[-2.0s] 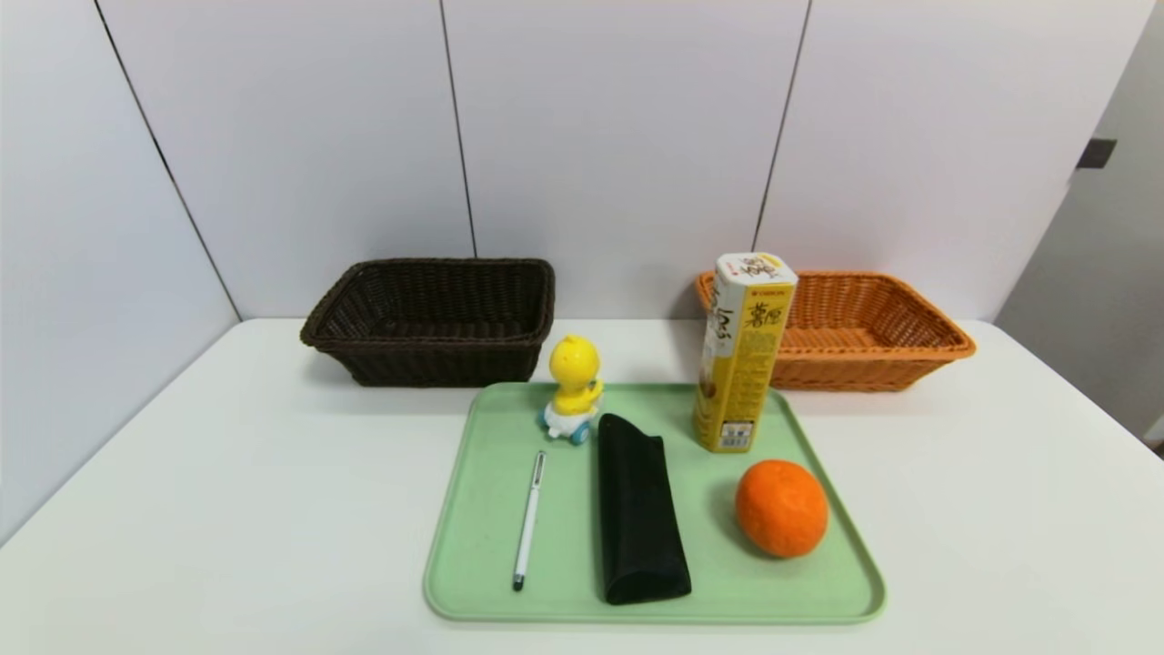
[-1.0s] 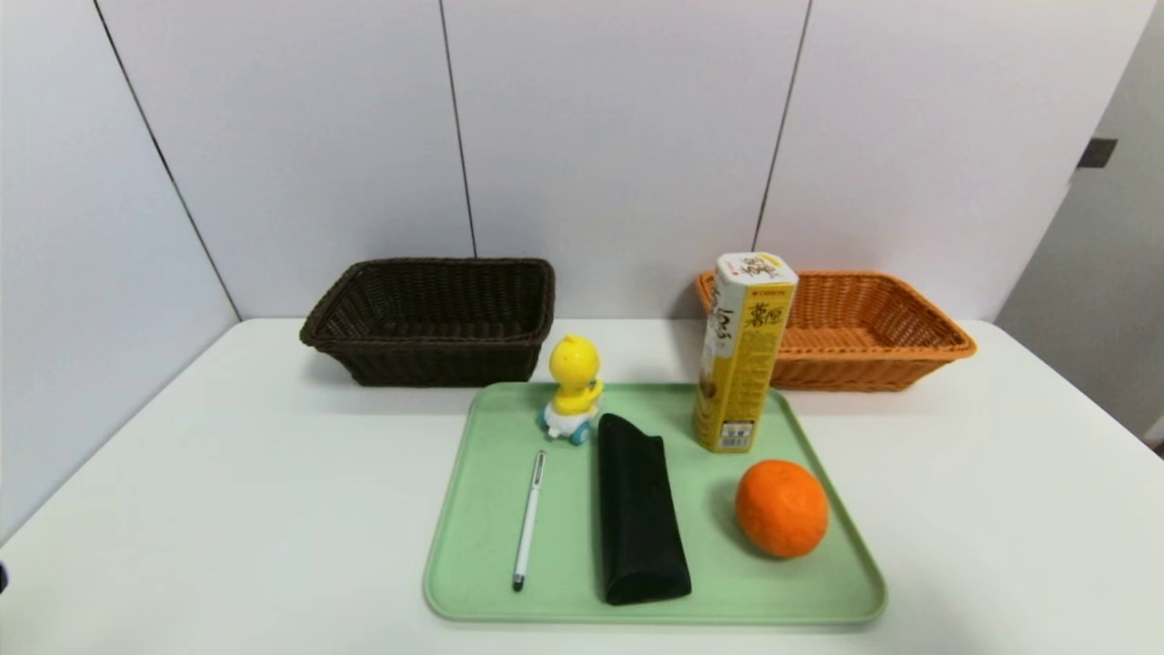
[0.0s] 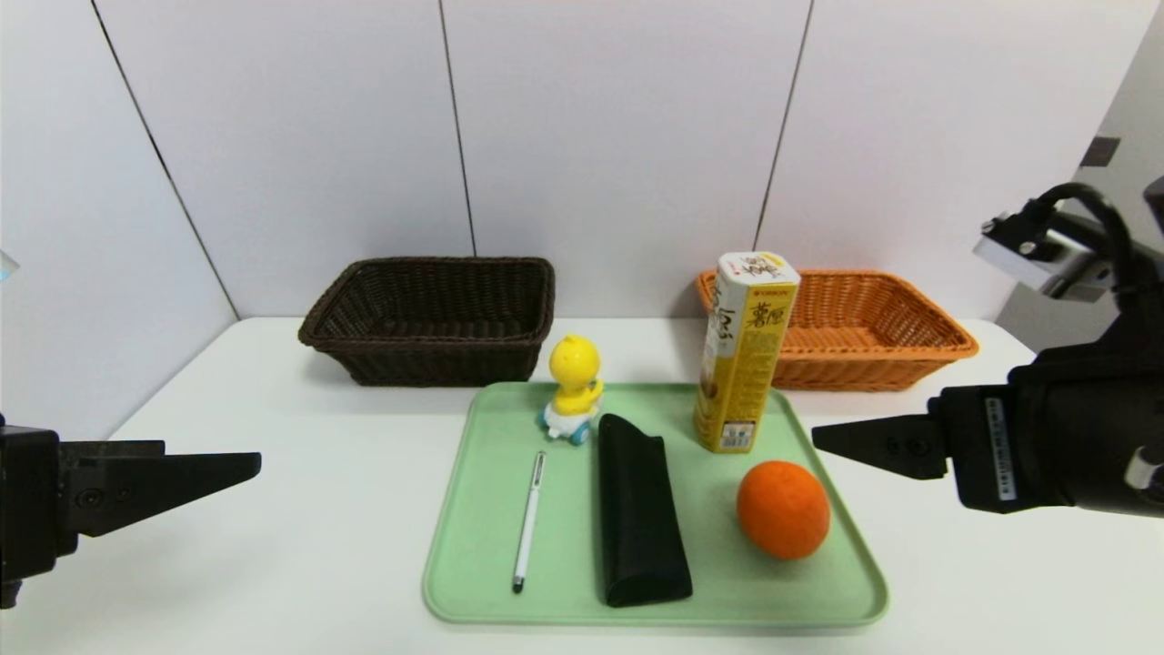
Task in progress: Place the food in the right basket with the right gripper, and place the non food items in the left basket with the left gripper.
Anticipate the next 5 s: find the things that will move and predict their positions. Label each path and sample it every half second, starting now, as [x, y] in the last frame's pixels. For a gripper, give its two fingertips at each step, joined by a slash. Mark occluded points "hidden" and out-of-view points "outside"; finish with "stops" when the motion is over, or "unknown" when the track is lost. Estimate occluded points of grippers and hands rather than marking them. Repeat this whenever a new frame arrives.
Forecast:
yellow chips box: [742, 353] [742, 353] [742, 353] [742, 353] [742, 353] [742, 353] [742, 353] [741, 353] [734, 345] [722, 293] [750, 195]
robot's left gripper: [146, 453]/[242, 458] [144, 460]/[244, 466] [135, 482]/[235, 492] [127, 488]/[227, 500] [130, 492]/[227, 509] [131, 489]/[228, 506] [132, 491]/[229, 508] [135, 496]/[232, 512] [137, 499]/[235, 516] [142, 501]/[239, 517] [150, 477]/[246, 489]
robot's right gripper: [838, 445]/[953, 436] [737, 404]/[838, 379] [729, 397]/[831, 380] [724, 375]/[827, 364] [711, 343]/[810, 340] [703, 335]/[797, 336] [698, 329]/[787, 334] [709, 326]/[770, 330] [713, 318]/[757, 321] [676, 291]/[724, 292] [728, 130]/[777, 140]

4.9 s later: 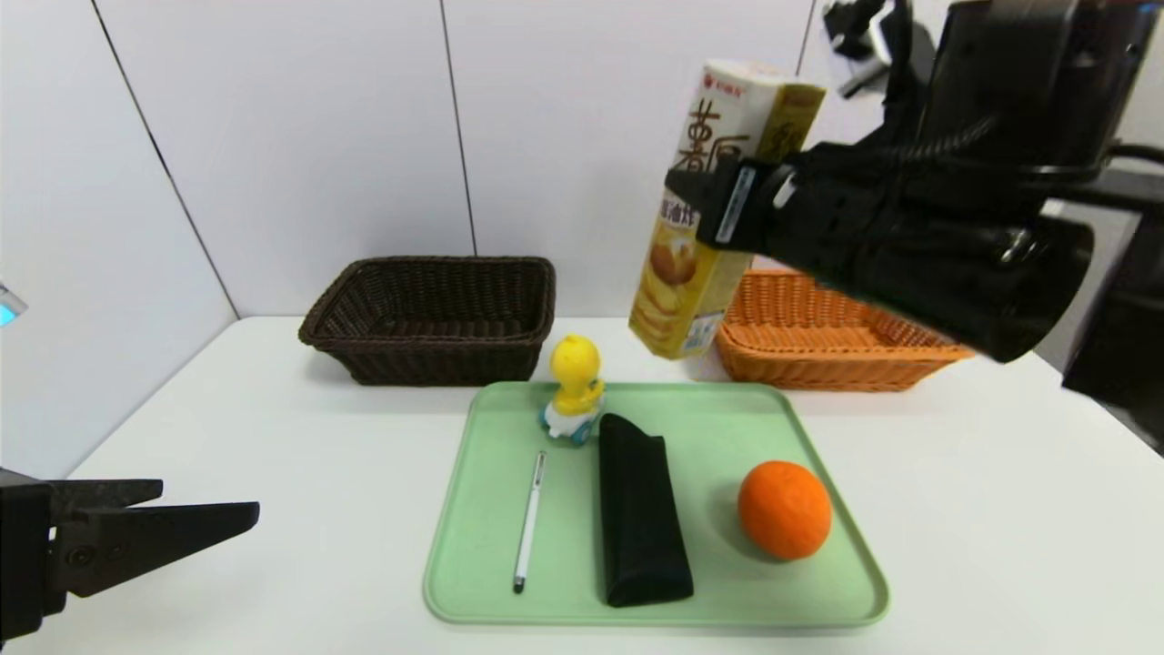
yellow chips box: [722, 209] [819, 161] [802, 199] [789, 230] [781, 247] [774, 265] stops
robot's left gripper: [146, 494]/[243, 509] [188, 420]/[283, 419] [240, 349]/[342, 339] [269, 361]/[368, 354] [290, 365]/[388, 359] [299, 358]/[395, 353] [291, 336]/[390, 328] [287, 349]/[390, 353] [311, 376]/[412, 382] stops
robot's right gripper: [689, 174]/[740, 182] [792, 137]/[836, 147] [782, 177]/[821, 183] [774, 214]/[811, 218] [763, 238]/[798, 241] [751, 237]/[806, 242] [772, 203]/[846, 209] [849, 237]/[956, 250] [822, 425]/[948, 451] [757, 467]/[876, 492] [729, 483]/[839, 508]

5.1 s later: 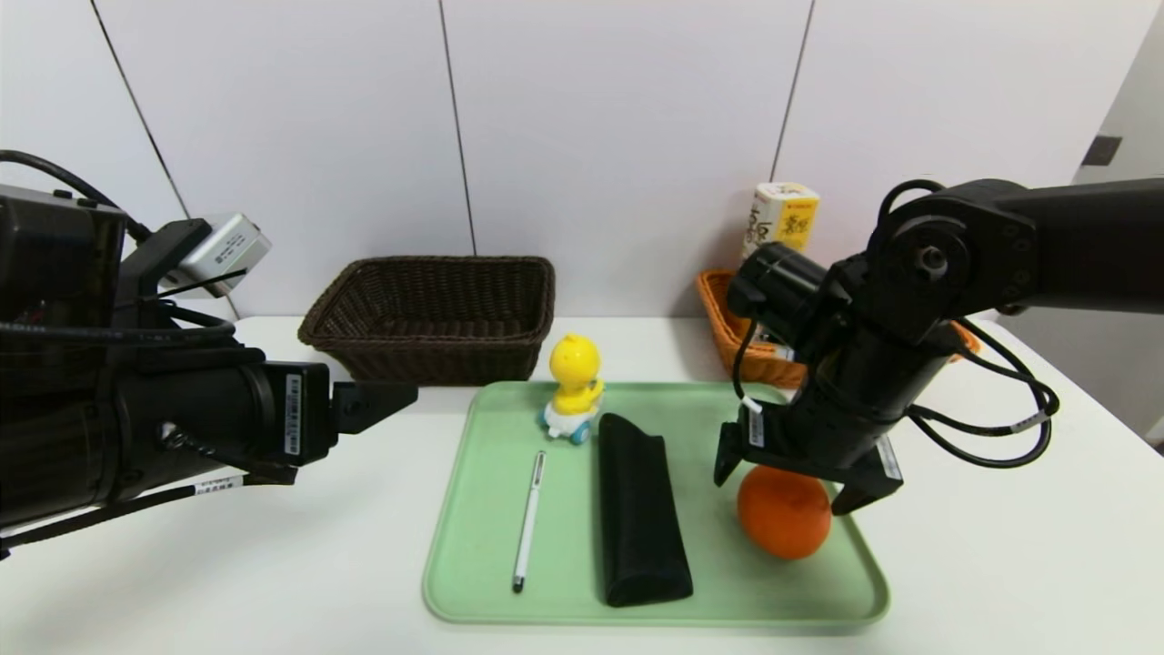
orange fruit: [782, 508] [782, 508] [778, 509] [807, 350] [844, 299] [883, 274] [869, 291] [858, 301] [851, 307] [842, 312] [840, 316]
robot's left gripper: [308, 384]/[410, 390] [306, 390]/[407, 395] [299, 387]/[401, 391] [288, 385]/[391, 386] [289, 386]/[392, 387] [294, 385]/[395, 383] [305, 385]/[403, 379] [314, 368]/[409, 357] [314, 368]/[410, 357] [320, 357]/[414, 345] [336, 323]/[426, 304]
robot's right gripper: [728, 486]/[838, 510] [725, 501]/[827, 523] [739, 501]/[813, 518] [757, 331]/[823, 365] [862, 225]/[915, 268] [879, 243]/[922, 281] [851, 274]/[890, 308] [845, 282]/[883, 315] [840, 290]/[878, 322] [829, 286]/[880, 326] [848, 230]/[908, 279]

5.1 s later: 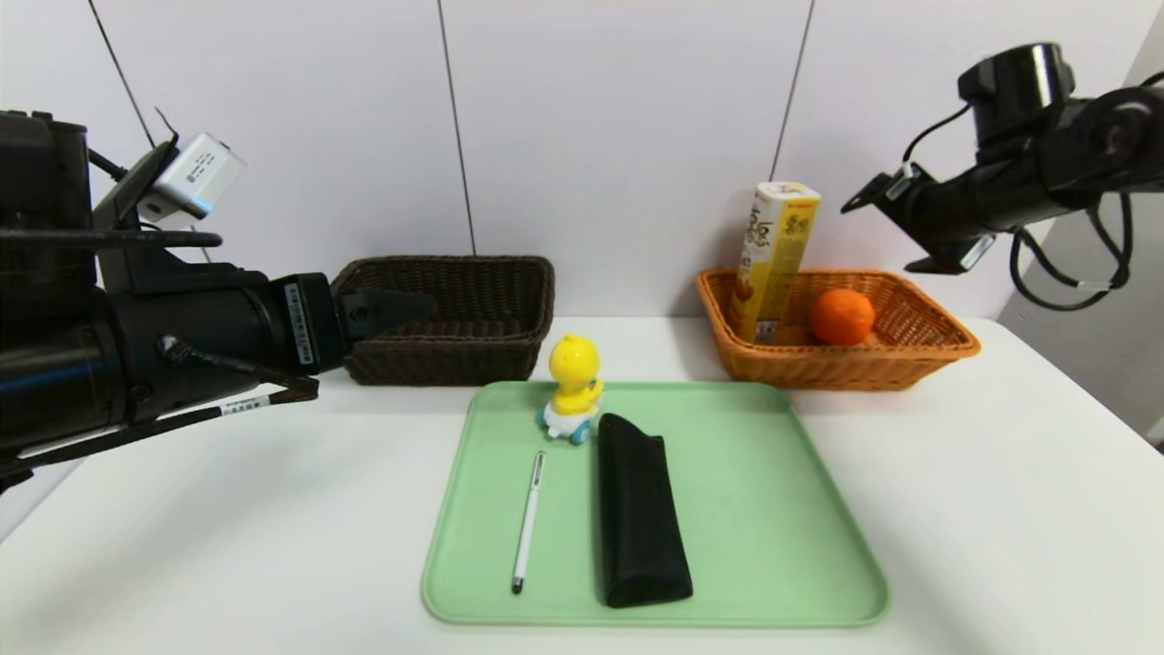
white pen: [529, 520] [529, 520] [529, 520] [529, 520] [529, 520] [529, 520] [529, 520] [529, 520] [530, 520] [532, 520] [529, 481]
robot's left gripper: [339, 323]/[429, 305] [389, 356]/[488, 350] [435, 434]/[545, 453] [464, 488]/[571, 515] [476, 508]/[579, 529] [484, 515]/[585, 530] [483, 519]/[583, 530] [482, 521]/[581, 532] [510, 539]/[565, 541] [531, 541]/[533, 541] [531, 498]/[534, 498]
robot's right gripper: [853, 211]/[914, 263] [860, 205]/[957, 262] [896, 290]/[1019, 329] [888, 344]/[1014, 379] [879, 356]/[1005, 391] stops

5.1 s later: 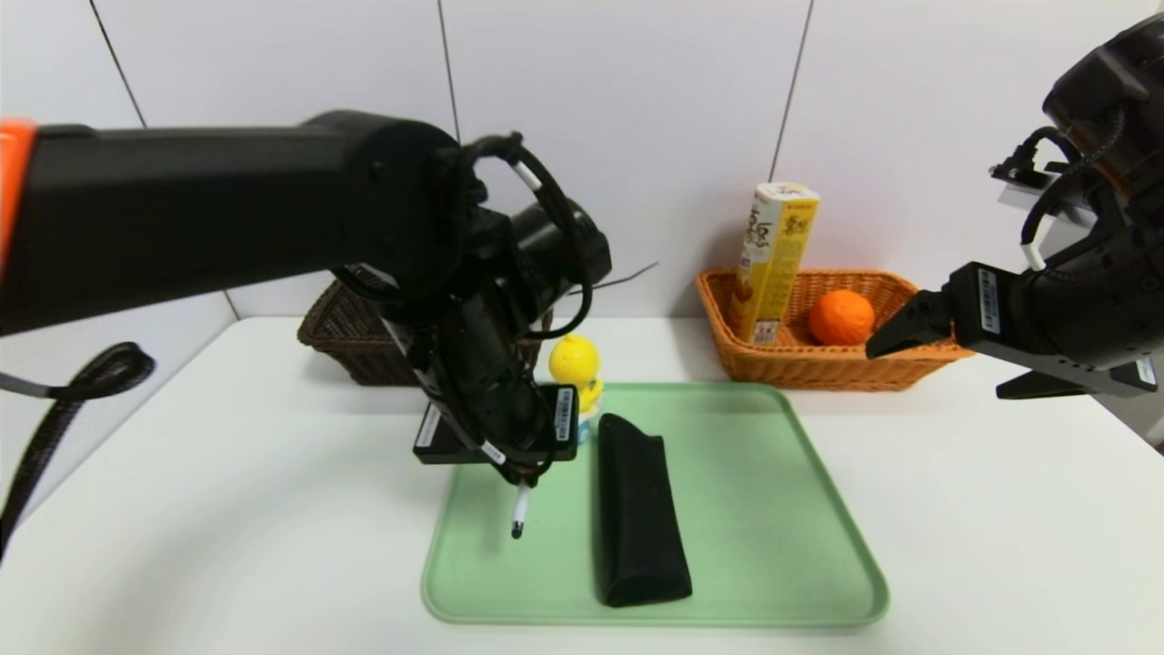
white pen: [527, 468] [472, 374] [417, 281] [392, 268] [393, 298] [394, 316] [393, 331] [393, 331] [393, 331] hidden hidden
robot's left gripper: [525, 479]/[528, 479] [448, 333]/[451, 332] [385, 227]/[387, 225] [396, 273]/[398, 272] [394, 296]/[396, 295] [388, 314]/[407, 303] [373, 290]/[419, 259] [365, 201]/[437, 159] [378, 217]/[471, 183] [369, 344]/[482, 328] [480, 405]/[602, 391]
robot's right gripper: [884, 356]/[1012, 391] [882, 352]/[1010, 387] [874, 334]/[997, 374] [872, 333]/[993, 374] [869, 335]/[991, 375] [865, 336]/[986, 376] [863, 336]/[984, 378] [849, 332]/[963, 373] [852, 327]/[959, 356] [869, 362]/[985, 390] [889, 414]/[1012, 439]

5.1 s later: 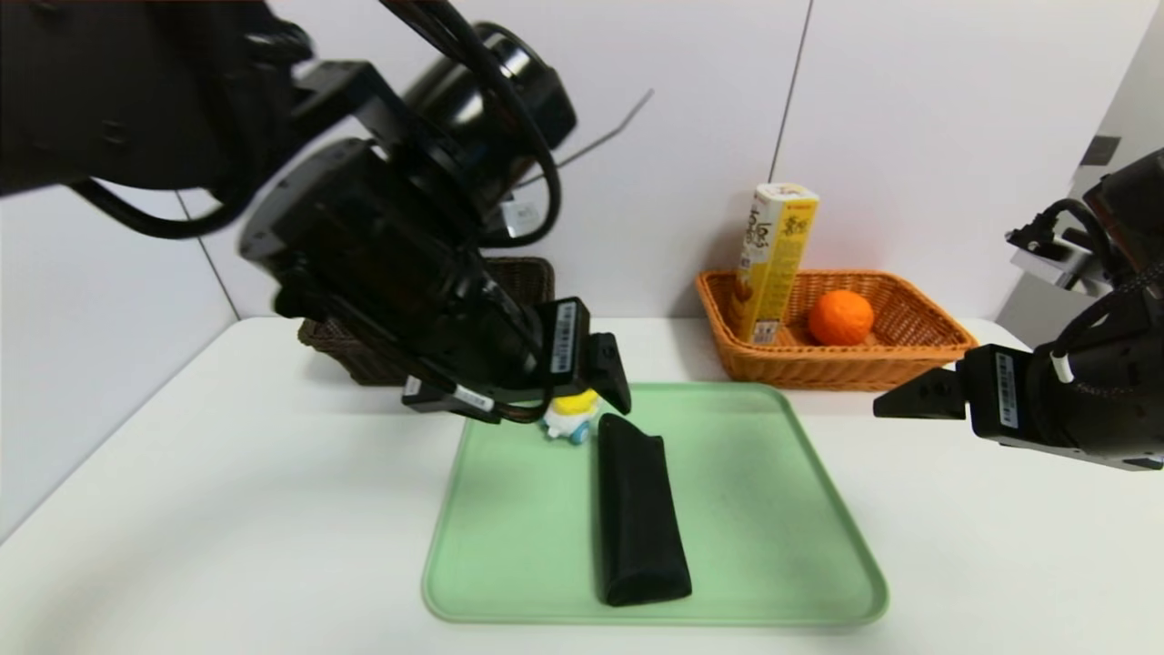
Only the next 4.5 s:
black glasses case: [640, 513] [640, 513] [640, 513] [640, 513] [640, 513] [640, 511] [680, 452] [678, 353] [511, 178] [417, 212]
robot's left gripper: [499, 414]/[620, 401] [582, 465]/[692, 463] [581, 483]/[687, 486] [587, 493]/[689, 499] [588, 496]/[685, 508] [620, 506]/[674, 514] [683, 501]/[713, 503] [720, 342]/[755, 336] [499, 157]/[518, 138] [416, 210]/[428, 191]
robot's right gripper: [890, 416]/[1014, 440] [910, 414]/[1041, 437] [917, 426]/[1045, 452] [917, 439]/[1042, 465] [917, 441]/[1042, 467] [918, 440]/[1043, 465] [924, 439]/[1049, 465] [925, 452]/[1051, 476] [917, 457]/[1043, 480] [911, 461]/[1036, 485]

